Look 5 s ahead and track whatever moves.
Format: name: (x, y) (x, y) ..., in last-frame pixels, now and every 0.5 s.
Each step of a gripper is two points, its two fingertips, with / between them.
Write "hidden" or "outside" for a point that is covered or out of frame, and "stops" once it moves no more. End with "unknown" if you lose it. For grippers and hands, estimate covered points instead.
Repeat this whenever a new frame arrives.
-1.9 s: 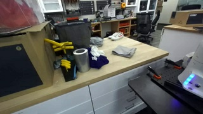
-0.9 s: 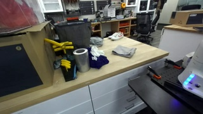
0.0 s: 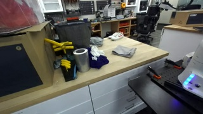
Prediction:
grey cloth: (124, 51) (124, 51) (124, 51) (124, 51) (124, 51) (124, 51) (124, 51) (125, 50) (126, 49) (127, 48) (130, 47)
gripper: (151, 29)/(145, 30) (150, 34)/(144, 35) (149, 37)/(143, 38) (146, 47)/(139, 47) (138, 53)/(130, 53) (134, 53)/(129, 53) (132, 53)/(131, 53) (132, 49)/(131, 49) (132, 43)/(132, 43) (136, 38)/(135, 38) (140, 35)/(140, 35)

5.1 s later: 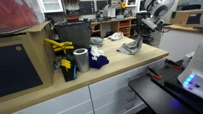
gripper: (141, 36)/(140, 35) (139, 39)/(134, 35) (136, 45)/(128, 41) (136, 46)/(128, 44) (136, 45)/(128, 44) (133, 47)/(129, 47) (130, 46)/(129, 46) (131, 40)/(131, 40) (137, 33)/(136, 33) (135, 26)/(131, 27) (132, 35)/(125, 37)

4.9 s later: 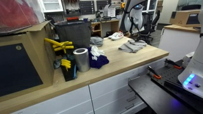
grey cloth: (133, 46) (133, 46) (133, 46) (133, 46) (133, 46) (132, 46) (131, 47) (128, 51) (126, 53) (128, 53) (128, 53)
gripper: (132, 32)/(125, 34) (133, 39)/(126, 41) (133, 44)/(129, 44) (129, 47)/(129, 47) (130, 51)/(130, 51) (131, 51)/(130, 51) (129, 52)/(129, 52) (124, 56)/(123, 56) (122, 61)/(120, 60) (129, 58)/(121, 57) (128, 49)/(120, 50)

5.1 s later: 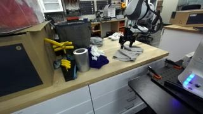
gripper: (130, 47)/(122, 49) (137, 41)/(130, 43) (145, 40)/(138, 42) (150, 44)/(142, 46) (148, 47)/(141, 48) (142, 49)/(138, 49) (140, 50)/(139, 50) (136, 44)/(136, 44) (128, 43)/(127, 43) (122, 43)/(121, 42) (120, 40)/(119, 40)

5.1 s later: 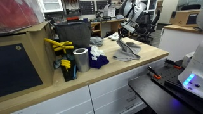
gripper: (120, 40)/(119, 39) (116, 40)/(116, 40) (112, 41)/(110, 40) (125, 47)/(117, 44) (146, 46)/(138, 45) (146, 51)/(139, 53) (141, 52)/(136, 54) (137, 56)/(136, 56) (134, 56)/(134, 56) (130, 53)/(129, 53) (124, 54)/(123, 54)

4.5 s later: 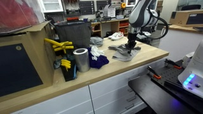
grey cloth: (125, 52) (125, 52) (124, 52) (123, 52) (122, 52) stops
gripper: (129, 53)/(129, 53) (123, 54)/(123, 54) (113, 54)/(113, 54) (107, 54)/(106, 54) (100, 51)/(100, 51) (96, 50)/(94, 51) (100, 45)/(94, 46) (114, 38)/(107, 40) (128, 40)/(122, 41) (132, 45)/(130, 46) (132, 50)/(132, 50)

